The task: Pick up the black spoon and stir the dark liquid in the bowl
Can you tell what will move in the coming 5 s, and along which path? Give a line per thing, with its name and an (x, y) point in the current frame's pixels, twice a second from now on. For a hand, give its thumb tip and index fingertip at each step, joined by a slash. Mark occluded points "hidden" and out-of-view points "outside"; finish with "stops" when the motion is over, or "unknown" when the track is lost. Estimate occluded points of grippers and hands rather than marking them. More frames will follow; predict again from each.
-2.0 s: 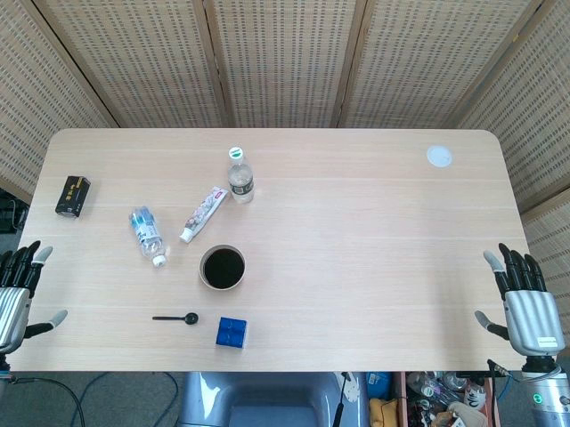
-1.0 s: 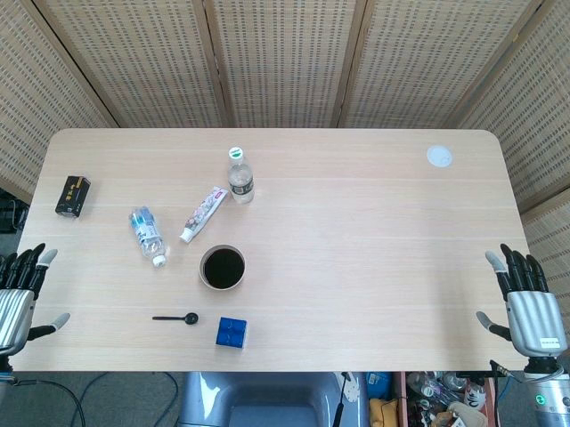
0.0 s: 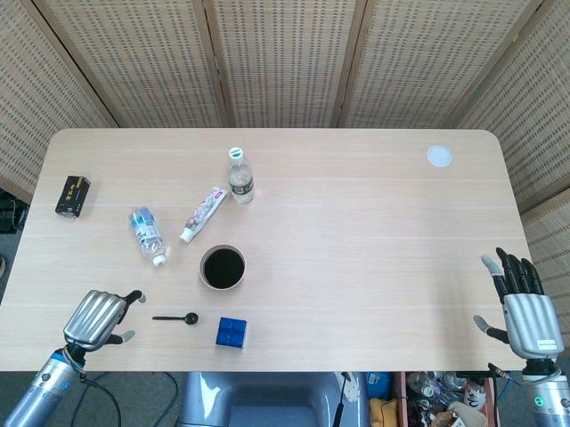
black spoon: (177, 318) (177, 318) (177, 318) (177, 318) (177, 318) (177, 321) (176, 322) (172, 315) (170, 289) (185, 257) (208, 262)
left robot hand: (134, 333)/(144, 300) (150, 325)/(158, 306) (156, 322)/(162, 310) (159, 323)/(163, 312) (162, 322)/(165, 312) (163, 321)/(166, 312) (161, 321)/(165, 313) (156, 313)/(160, 305) (154, 285)/(159, 276) (175, 252)/(183, 242) (211, 254)/(221, 245)
right robot hand: (475, 317)/(484, 257) (476, 319)/(484, 259) (479, 321)/(487, 261) (481, 323)/(490, 262) (484, 324)/(492, 263) (486, 325)/(495, 264) stops

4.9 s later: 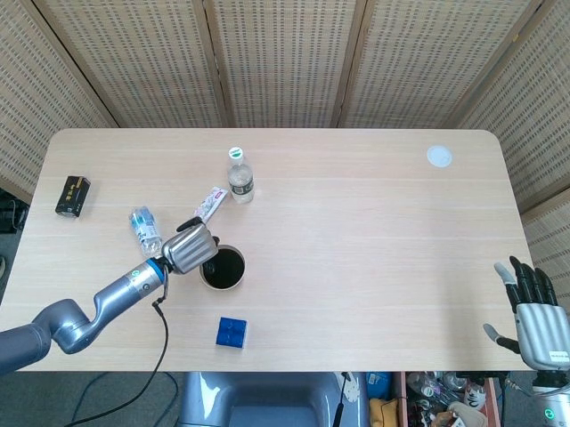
left robot hand: (207, 252)/(216, 243) (228, 260)/(237, 251) (242, 263)/(251, 253) (240, 257)/(248, 247) (242, 266)/(251, 257) (246, 254)/(255, 246) (241, 263)/(250, 254) (243, 263)/(252, 254) (230, 261)/(239, 252) (234, 266)/(243, 257) (234, 255)/(243, 246)
right robot hand: (484, 326)/(496, 264) (490, 327)/(503, 266) (495, 328)/(509, 268) (496, 329)/(511, 269) (493, 328)/(507, 268) stops

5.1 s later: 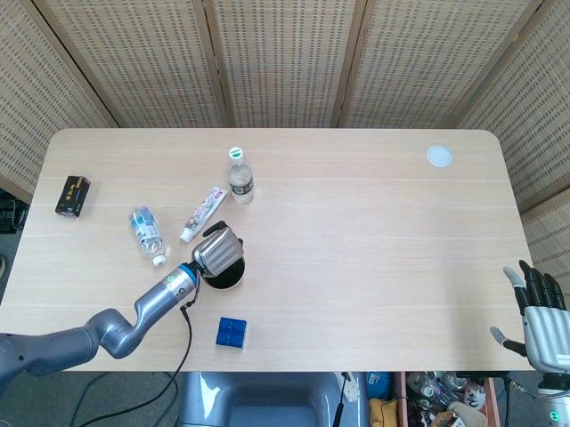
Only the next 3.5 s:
left robot hand: (233, 253)/(242, 243) (229, 262)/(238, 254) (235, 264)/(243, 255) (231, 258)/(240, 249) (229, 260)/(237, 250) (224, 254)/(228, 242) (183, 249)/(199, 222) (110, 262)/(110, 210)
right robot hand: (492, 328)/(505, 268) (490, 328)/(503, 267) (490, 329)/(504, 268) (491, 329)/(505, 268) (490, 327)/(503, 267) (488, 326)/(501, 266) (484, 321)/(495, 261) (478, 314)/(486, 254)

